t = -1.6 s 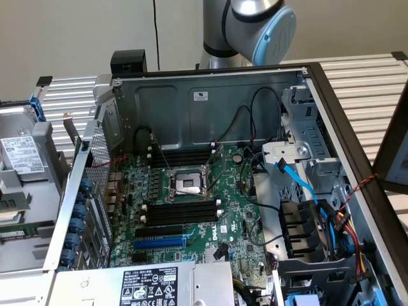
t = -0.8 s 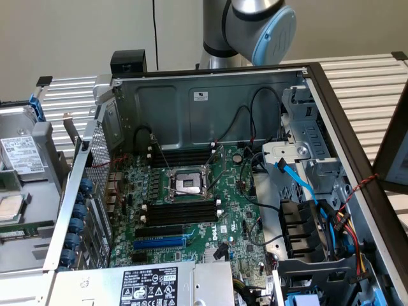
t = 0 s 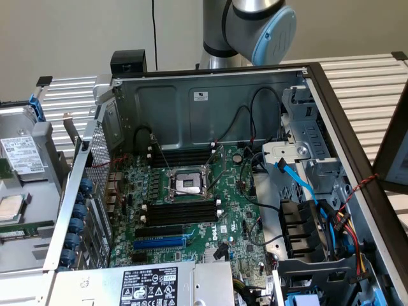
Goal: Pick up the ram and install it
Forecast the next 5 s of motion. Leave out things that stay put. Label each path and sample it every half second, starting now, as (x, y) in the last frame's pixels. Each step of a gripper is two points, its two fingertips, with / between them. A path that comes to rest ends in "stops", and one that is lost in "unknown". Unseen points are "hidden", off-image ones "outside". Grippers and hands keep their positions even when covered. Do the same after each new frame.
green RAM stick: (4, 169) (6, 161) (8, 153) (10, 145) (14, 140) (20, 140) (31, 140) (46, 140) (60, 140) (77, 140) (92, 141)
black two-finger gripper: outside outside outside outside (9, 139)/(11, 135) (24, 138)/(26, 134) (40, 138)/(42, 134) (56, 138)/(58, 134) (72, 138)/(74, 134) (89, 138)/(91, 134) (106, 139)/(108, 135)

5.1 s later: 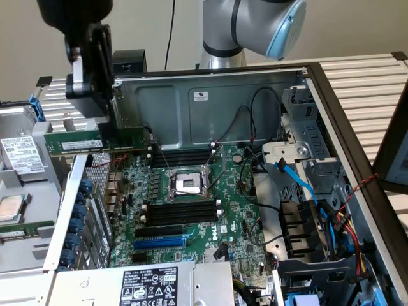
green RAM stick: (96, 141) (111, 140) (127, 138) (144, 135) (158, 133) (163, 133) (168, 132) (173, 132) (176, 132) (177, 136) (180, 140)
black two-finger gripper: (109, 139)/(111, 135) (125, 137)/(127, 134) (142, 136)/(143, 132) (158, 134)/(159, 130) (172, 132)/(173, 128) (178, 131)/(178, 127) (183, 130)/(183, 127) (188, 130)/(188, 126) (191, 130)/(191, 126) (192, 134)/(192, 131) (194, 138)/(194, 135)

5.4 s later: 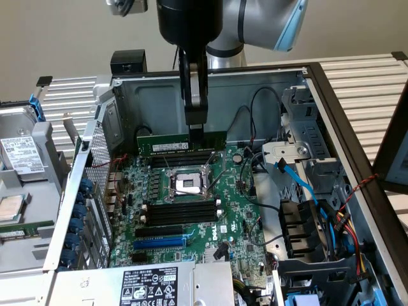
green RAM stick: (182, 143) (183, 146) (183, 149) (183, 151) (182, 155) (180, 160) (179, 163) (178, 165) (178, 169) (179, 173) (179, 178)
black two-finger gripper: (197, 142)/(197, 138) (197, 144)/(197, 140) (196, 147)/(196, 143) (196, 149)/(196, 146) (194, 153)/(194, 150) (191, 158)/(191, 154) (189, 162)/(189, 158) (189, 164)/(189, 160) (189, 167)/(189, 164) (189, 171)/(189, 168) (189, 176)/(189, 172)

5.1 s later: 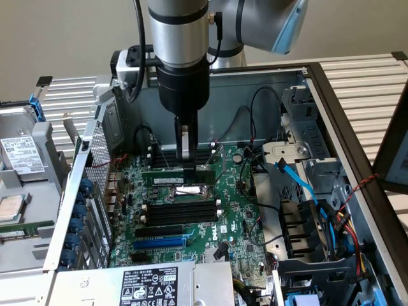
green RAM stick: (179, 178) (179, 186) (180, 194) (180, 199) (180, 202) (180, 204) (180, 205) stops
black two-finger gripper: (189, 177)/(189, 173) (190, 185)/(190, 181) (190, 192)/(190, 188) (191, 197)/(191, 193) (191, 200)/(191, 196) (191, 202)/(191, 198) stops

